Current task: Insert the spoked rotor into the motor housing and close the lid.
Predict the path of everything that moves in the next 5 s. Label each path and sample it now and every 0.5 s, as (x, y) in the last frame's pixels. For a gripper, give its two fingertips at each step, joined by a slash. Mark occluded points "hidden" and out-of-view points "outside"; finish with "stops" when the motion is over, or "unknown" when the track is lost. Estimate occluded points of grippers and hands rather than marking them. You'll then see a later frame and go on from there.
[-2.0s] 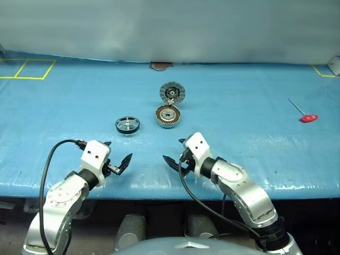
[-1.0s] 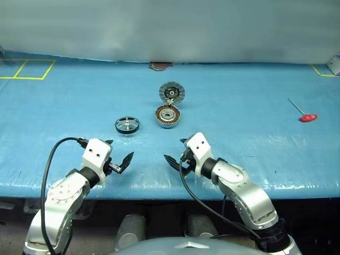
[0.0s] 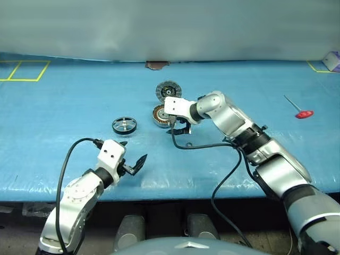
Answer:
motor housing with copper coils: (165, 116) (165, 116) (164, 116) (157, 125) (150, 138) (152, 140) (155, 143) (153, 146) (149, 148) stops
round metal motor lid: (168, 92) (168, 92) (168, 91) (161, 101) (153, 114) (155, 116) (157, 118) (153, 120) (146, 122) stops
left gripper: (127, 142)/(147, 154) (130, 144)/(149, 157) (131, 147)/(150, 159) (124, 149)/(144, 162) (116, 150)/(136, 164) (117, 150)/(137, 164) (118, 149)/(137, 164) (120, 150)/(139, 165) (123, 149)/(141, 165) (125, 148)/(143, 164) (126, 147)/(144, 164)
right gripper: (166, 132)/(169, 109) (164, 132)/(165, 109) (162, 130)/(163, 110) (156, 135)/(157, 123) (150, 150)/(151, 136) (154, 158)/(154, 139) (157, 165)/(158, 142) (164, 160)/(169, 139) (184, 141)/(198, 132) (187, 137)/(197, 135) (182, 140)/(187, 137)

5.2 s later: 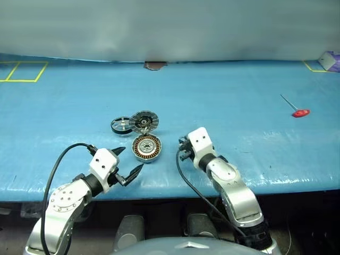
small dark washer: (183, 141) (156, 137) (146, 145) (146, 146) (146, 146) (145, 146) (145, 146) (145, 146) hidden (145, 146) (145, 146)
left gripper: (126, 147)/(144, 164) (122, 151)/(142, 166) (120, 154)/(140, 169) (121, 153)/(140, 169) (121, 152)/(140, 168) stops
right gripper: (180, 141)/(183, 139) (153, 138)/(157, 135) (144, 146)/(146, 143) (145, 148)/(148, 145) (141, 141)/(144, 138) (143, 145)/(145, 142) (143, 148)/(145, 145) (141, 148)/(143, 145) (141, 147)/(143, 145) (143, 147)/(146, 145) (144, 146)/(146, 144)

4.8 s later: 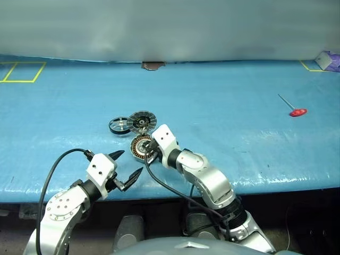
spoked rotor: (121, 125) (121, 125) (121, 125) (120, 125) (120, 125) (119, 125) (120, 124) (120, 124) (118, 125) (122, 131) (127, 138)
left gripper: (125, 150)/(143, 167) (121, 153)/(140, 169) (120, 156)/(139, 171) (117, 144)/(134, 159) (109, 113)/(119, 129) (112, 110)/(120, 121) (114, 115)/(122, 124) (116, 116)/(124, 125) (117, 122)/(124, 129) (120, 126)/(126, 135) (125, 131)/(130, 142)
right gripper: (145, 146)/(147, 144) (142, 147)/(144, 145) (142, 144)/(144, 142) (149, 139)/(151, 137) (160, 140)/(162, 138) (167, 140)/(169, 138) (167, 137)/(169, 135) (168, 135)/(170, 134) (168, 135)/(170, 134) (168, 138)/(170, 137) (167, 142)/(169, 140)

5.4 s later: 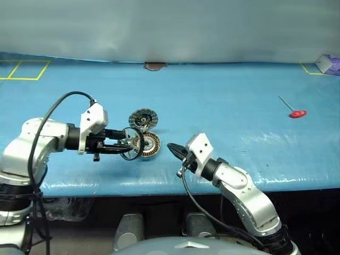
spoked rotor: (131, 143) (145, 138) (145, 138) (142, 140) (141, 141) (142, 142) (143, 144) (144, 145) (145, 144) (143, 145) (142, 146)
left gripper: (129, 135)/(133, 148) (144, 131)/(148, 142) (144, 131)/(148, 141) (141, 133)/(145, 143) (140, 133)/(144, 145) (140, 133)/(144, 148) (140, 133)/(143, 152) (138, 138)/(141, 153) (132, 153)/(135, 157) (130, 160)/(132, 163) (130, 161)/(131, 162)
right gripper: (167, 145)/(168, 143) (170, 154)/(172, 152) (170, 157)/(172, 155) (170, 157)/(172, 155) (170, 157)/(172, 156) (170, 158)/(172, 156) (170, 158)/(171, 157) (165, 147)/(167, 145) (157, 129)/(159, 127) (148, 139)/(150, 137) (140, 146)/(142, 144)

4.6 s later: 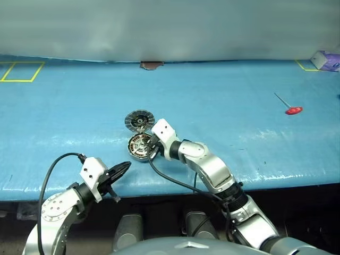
motor housing with copper coils: (142, 148) (142, 148) (142, 148) (142, 148) (142, 148) (143, 148) (144, 148) (143, 148) (142, 148) (141, 148) (134, 149)
round metal motor lid: (140, 121) (140, 121) (140, 121) (140, 122) (141, 127) (142, 135) (144, 143) (143, 145) (142, 145) (141, 145) (134, 147)
left gripper: (130, 161)/(131, 164) (130, 160)/(131, 162) (134, 136)/(136, 138) (138, 112)/(140, 115) (138, 117)/(140, 120) (140, 130)/(141, 134) (142, 143)/(142, 147) (137, 153)/(139, 156) (132, 161)/(133, 163) (127, 160)/(129, 161) (121, 160)/(122, 162)
right gripper: (147, 143)/(149, 141) (139, 147)/(141, 145) (151, 154)/(153, 153) (164, 162)/(165, 160) (169, 158)/(171, 156) (171, 151)/(173, 149) (173, 145)/(176, 143) (158, 142)/(168, 132) (139, 147)/(154, 129) (135, 150)/(148, 132) (128, 153)/(139, 136)

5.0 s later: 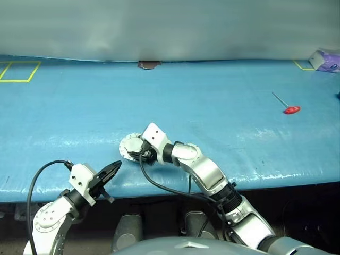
motor housing with copper coils: (134, 149) (137, 149) (138, 149) (138, 149) (138, 149) (138, 149) (139, 149) (139, 149) (139, 150) (142, 150) (147, 151)
round metal motor lid: (134, 147) (137, 147) (138, 147) (138, 147) (138, 147) (138, 147) (139, 147) (139, 147) (139, 147) (142, 148) (147, 149)
left gripper: (121, 160)/(122, 162) (120, 163)/(122, 164) (121, 161)/(123, 163) (122, 160)/(124, 162) (125, 150)/(126, 151) (129, 136)/(130, 138) (128, 138)/(129, 140) (128, 137)/(129, 139) (130, 139)/(131, 141) (132, 140)/(133, 143) (137, 142)/(138, 145)
right gripper: (128, 153)/(139, 136) (131, 154)/(141, 136) (133, 152)/(141, 135) (133, 154)/(141, 135) (133, 153)/(140, 135) (133, 152)/(141, 135) (133, 153)/(142, 135) (133, 153)/(142, 135) (134, 153)/(143, 136) (144, 159)/(154, 142) (166, 173)/(180, 157)

